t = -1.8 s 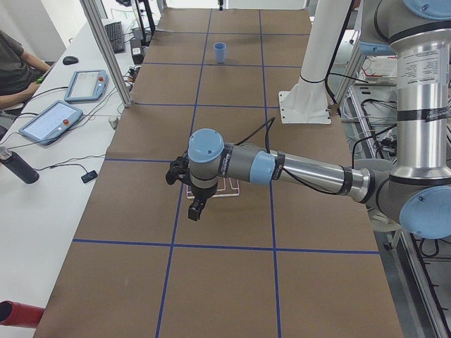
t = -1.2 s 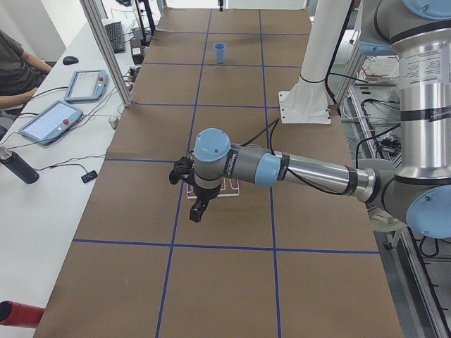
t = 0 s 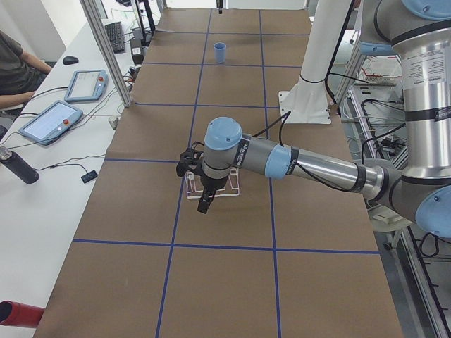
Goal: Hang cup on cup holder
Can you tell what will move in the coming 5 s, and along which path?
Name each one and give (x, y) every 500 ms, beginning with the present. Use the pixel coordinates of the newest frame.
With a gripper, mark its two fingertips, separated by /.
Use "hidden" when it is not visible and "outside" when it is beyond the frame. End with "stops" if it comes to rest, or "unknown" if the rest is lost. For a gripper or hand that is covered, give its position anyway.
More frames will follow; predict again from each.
light blue cup: (220, 52) (220, 52) (220, 52) (220, 52) (221, 52) (221, 53) (222, 52) (223, 50) (224, 49) (228, 51) (231, 44)
robot's left gripper: (204, 210)/(214, 189) (206, 212)/(215, 190) (206, 213)/(215, 191) (206, 213)/(215, 191) (206, 212)/(215, 190) (205, 211)/(215, 189) (205, 210)/(214, 188) (199, 188)/(207, 166) (196, 153)/(197, 130) (198, 110)/(194, 87) (211, 84)/(205, 62)
robot's right gripper: (220, 17)/(217, 12) (220, 23)/(217, 18) (219, 39)/(217, 34) (221, 47)/(218, 41) (221, 51)/(219, 45) (221, 51)/(221, 50) (221, 47)/(221, 47) (220, 48)/(220, 48) (225, 51)/(225, 51) (230, 54)/(230, 54) (233, 51)/(233, 51)

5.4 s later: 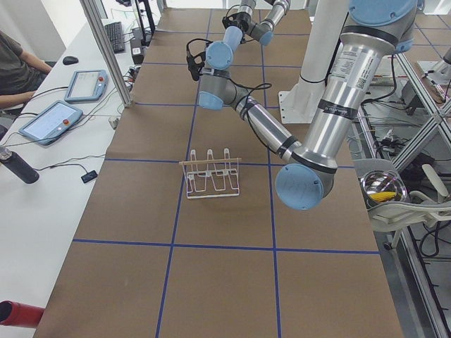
light blue cup: (233, 38) (236, 34) (240, 29) (244, 26) (248, 25) (251, 23) stops
robot's left gripper: (217, 76)/(211, 54) (224, 61)/(217, 40) (233, 52)/(226, 30) (239, 46)/(230, 25) (245, 45)/(234, 26) (248, 41)/(237, 21) (249, 40)/(238, 21) (252, 40)/(241, 20) (254, 37)/(243, 20) stops
robot's right gripper: (235, 46)/(235, 47) (241, 42)/(241, 43) (244, 38)/(244, 39) (247, 35)/(248, 36) (249, 34)/(250, 35) (254, 34)/(254, 35) (255, 33)/(256, 34) (254, 34)/(254, 35) (253, 34)/(253, 35) (253, 34)/(253, 35) (248, 24)/(254, 39)

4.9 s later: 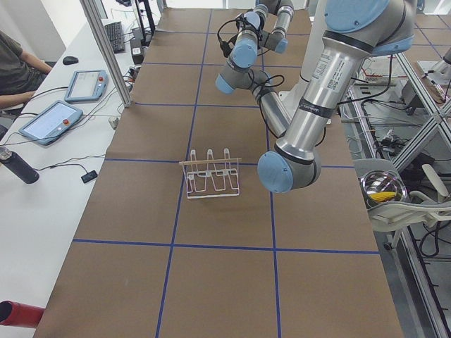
light blue cup: (252, 22) hidden hidden hidden hidden (183, 133) (184, 138) (186, 143) (188, 146) (190, 149) (190, 145)
robot's left gripper: (253, 34)/(245, 19) (245, 42)/(240, 26) (217, 63)/(215, 46) (194, 94)/(195, 78) (185, 123)/(189, 110) (180, 137)/(184, 125) (179, 143)/(182, 132) (184, 146)/(187, 134) (184, 148)/(188, 137) (186, 151)/(189, 139) (186, 147)/(190, 136)
robot's right gripper: (249, 26)/(255, 39) (237, 21)/(242, 39) (220, 32)/(222, 46) (207, 40)/(206, 46) (201, 39)/(198, 40) (201, 34)/(197, 30) (205, 34)/(202, 30) stops

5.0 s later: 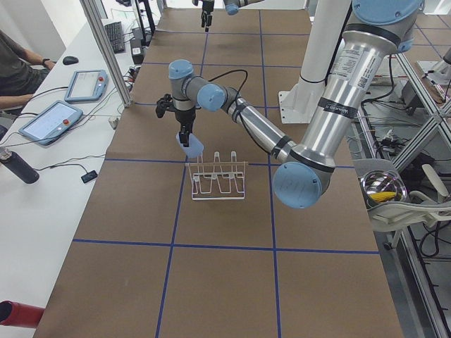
light blue cup: (190, 145) (194, 149) (197, 153) (199, 158) (201, 162) (201, 162) (201, 162) (201, 162) (201, 162) hidden hidden
robot's left gripper: (187, 147)/(190, 135) (191, 151)/(195, 139) (192, 155)/(196, 143) (193, 158)/(197, 146) (193, 153)/(198, 138) (185, 154)/(193, 139) (177, 187)/(191, 170) (186, 198)/(197, 179) (189, 200)/(197, 179) (196, 195)/(202, 174) (197, 199)/(203, 177)
robot's right gripper: (206, 35)/(202, 31) (206, 35)/(202, 31) (206, 35)/(202, 31) (206, 35)/(203, 31) (206, 35)/(202, 31) (204, 29)/(201, 24) (204, 18)/(202, 13) (207, 3)/outside (217, 1)/outside (223, 3)/outside (225, 4)/outside

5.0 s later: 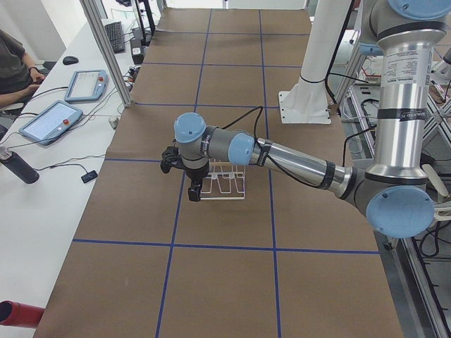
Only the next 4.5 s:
robot's left gripper: (197, 199)/(203, 178) (195, 209)/(202, 188) (194, 219)/(201, 196) (195, 222)/(201, 199) (198, 221)/(204, 198) (198, 218)/(204, 195) stops

